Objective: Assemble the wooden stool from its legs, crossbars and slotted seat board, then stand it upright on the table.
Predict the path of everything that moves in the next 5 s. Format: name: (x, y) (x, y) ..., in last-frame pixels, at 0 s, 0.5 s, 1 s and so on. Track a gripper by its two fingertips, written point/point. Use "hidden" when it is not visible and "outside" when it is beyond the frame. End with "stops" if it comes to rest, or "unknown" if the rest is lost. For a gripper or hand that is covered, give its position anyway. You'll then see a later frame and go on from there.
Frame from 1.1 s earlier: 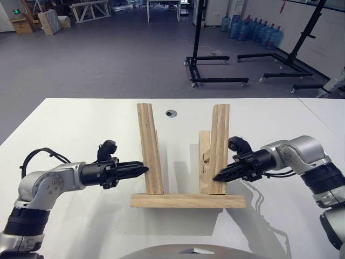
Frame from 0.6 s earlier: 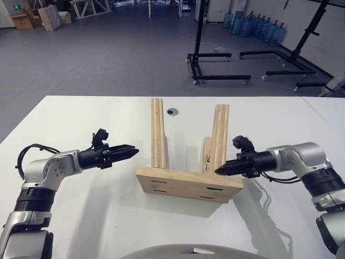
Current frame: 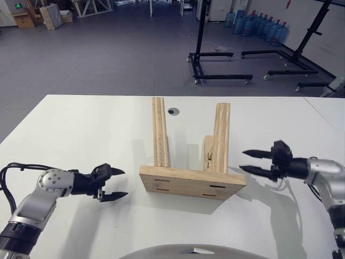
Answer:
wooden stool: (190, 159) (191, 159) (191, 157) (191, 155) (195, 152) (188, 128) (180, 117) (181, 121) (181, 120) (181, 112) (182, 105)
left gripper: (125, 173)/(128, 193) (143, 164)/(145, 186) (152, 166)/(153, 187) (153, 168)/(154, 186) (151, 170)/(153, 181) (137, 133)/(139, 134) (135, 105)/(137, 99) (130, 115)/(133, 106) (123, 120)/(126, 113) (148, 113)/(137, 103) (168, 108)/(146, 96)
right gripper: (242, 152)/(239, 167) (232, 176)/(229, 197) (226, 176)/(223, 197) (225, 174)/(222, 192) (234, 175)/(232, 186) (235, 152)/(236, 155) (221, 128)/(221, 120) (218, 130)/(223, 117) (221, 149)/(230, 147) (203, 136)/(211, 128) (188, 125)/(197, 112)

